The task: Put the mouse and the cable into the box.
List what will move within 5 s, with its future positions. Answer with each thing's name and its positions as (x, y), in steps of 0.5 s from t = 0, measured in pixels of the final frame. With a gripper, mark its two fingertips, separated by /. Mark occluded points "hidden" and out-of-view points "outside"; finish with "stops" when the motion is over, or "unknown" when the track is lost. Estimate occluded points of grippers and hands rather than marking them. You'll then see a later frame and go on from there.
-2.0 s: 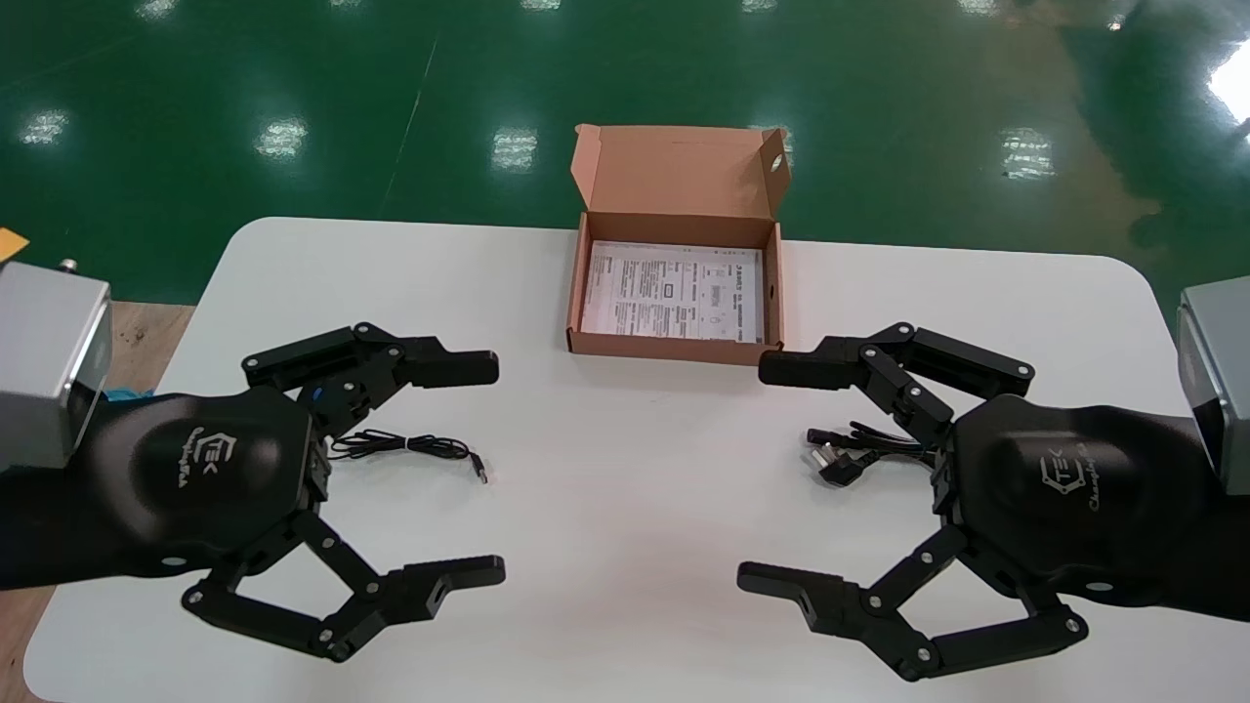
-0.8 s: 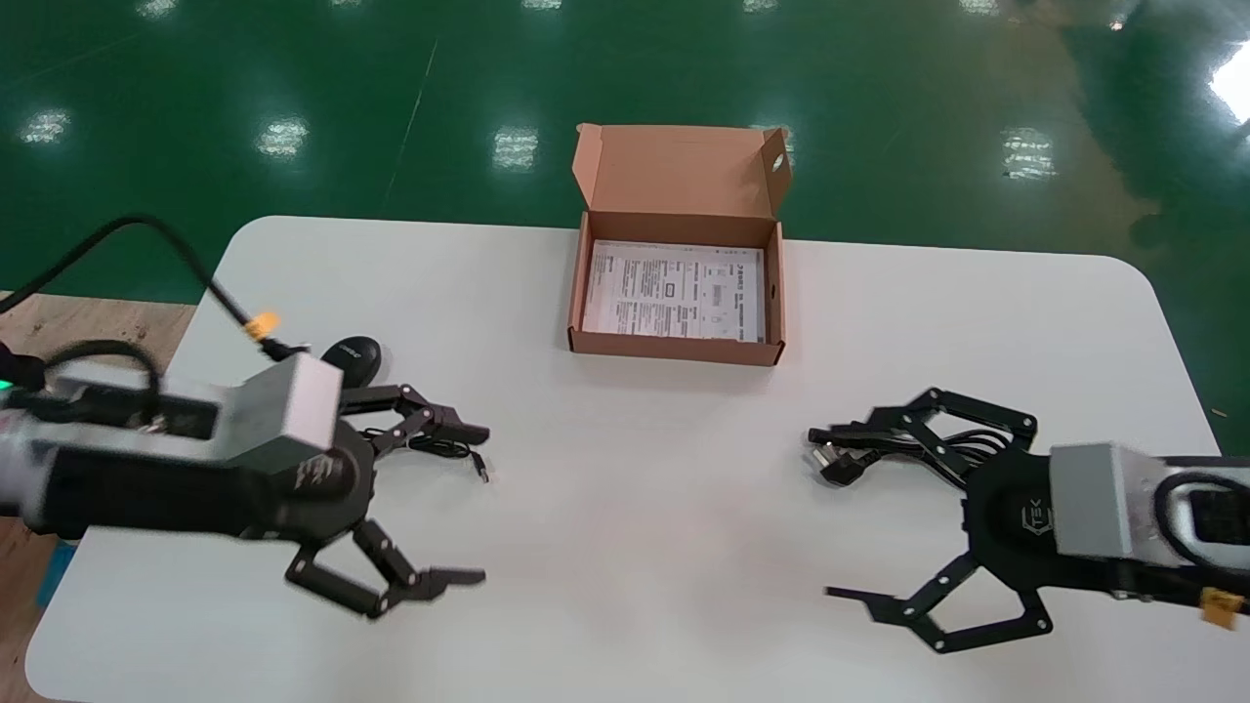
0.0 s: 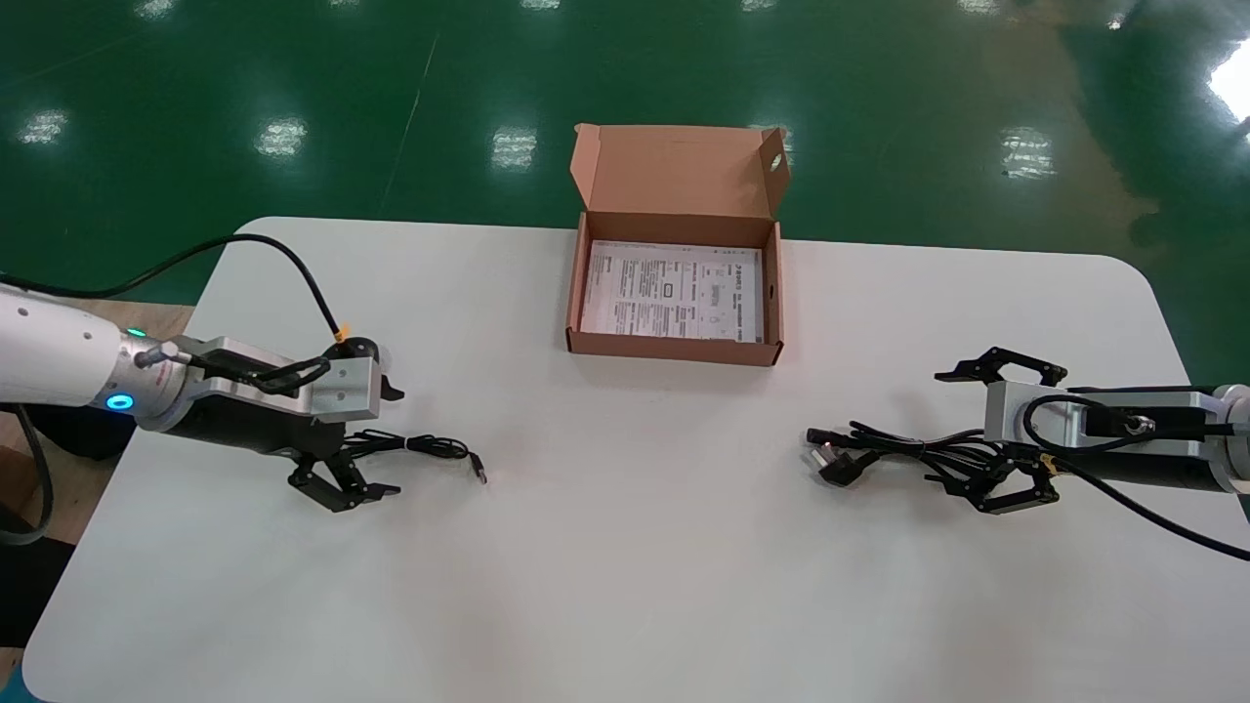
black wired mouse: (348, 367) (348, 367) (348, 367) (348, 367) (349, 362) (361, 287) (386, 69) (353, 102) (436, 148) (559, 142) (632, 311)
bundled black power cable: (910, 457) (910, 457) (910, 457) (909, 455) (905, 425) (867, 315) (724, 214) (674, 281) (680, 291) stops
robot's left gripper: (393, 488)/(401, 413) (379, 489)/(388, 415) (381, 486)/(388, 418) (390, 476)/(395, 429) (396, 455)/(397, 438) (375, 201)/(374, 194) outside outside (427, 4)/outside (626, 94)/(625, 86) (675, 164)/(675, 157)
robot's right gripper: (938, 462)/(945, 384) (933, 466)/(939, 390) (930, 463)/(936, 394) (924, 450)/(928, 406) (922, 432)/(923, 416) (881, 274)/(882, 265) (735, 221)/(736, 213) (692, 261)/(692, 253) (717, 236)/(719, 221) (911, 148)/(929, 101) (1116, 174)/(1161, 97)

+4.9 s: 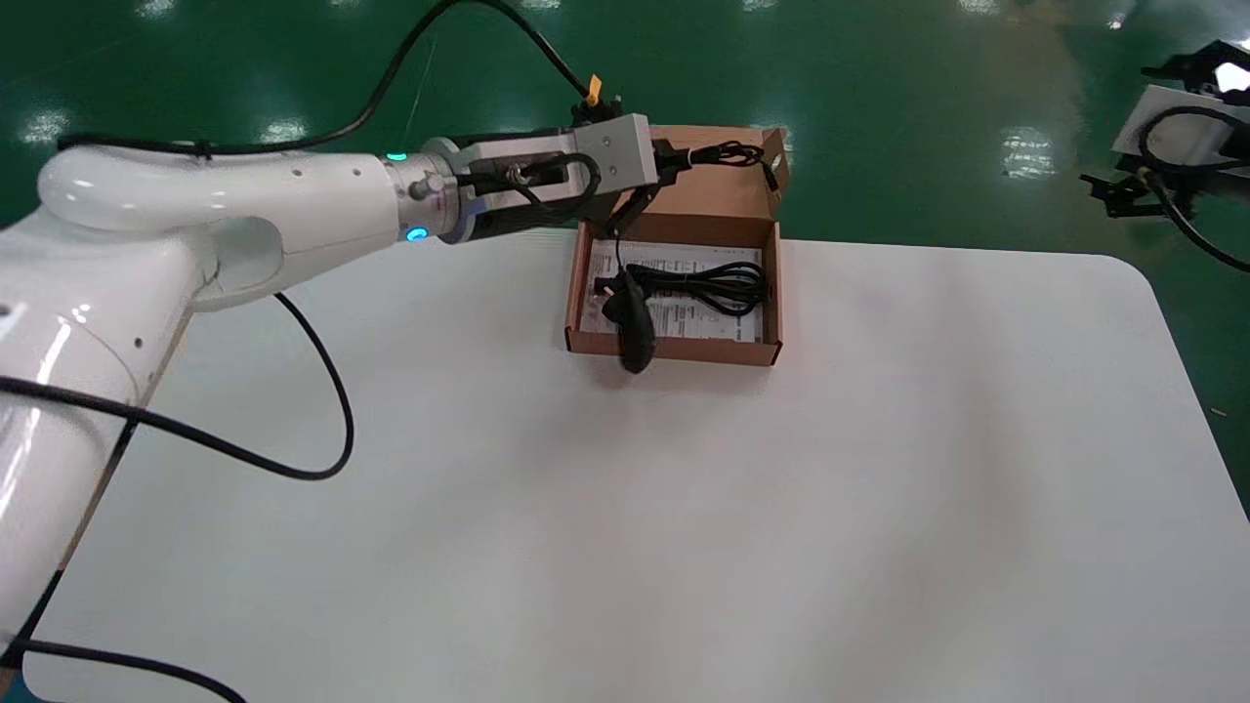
black wired mouse: (631, 320) (636, 273) (678, 303) (700, 321) stops
robot's left gripper: (673, 161)/(672, 154) (676, 143)/(675, 136) (682, 215)/(680, 210) (684, 249)/(681, 244) (686, 257)/(678, 243) (677, 274)/(650, 233) (631, 309)/(593, 235) (558, 403)/(529, 289) (479, 575)/(478, 408) (475, 586)/(476, 415) (480, 573)/(478, 406)
robot's right gripper: (1094, 163)/(1134, 90) (1119, 199)/(1166, 115) (1113, 212)/(1157, 128) (1141, 228)/(1184, 143) (1100, 224)/(1148, 141) (984, 217)/(1041, 137) (887, 240)/(943, 157) (807, 340)/(848, 236) (766, 558)/(776, 394) (767, 567)/(776, 400) (769, 549)/(781, 388)

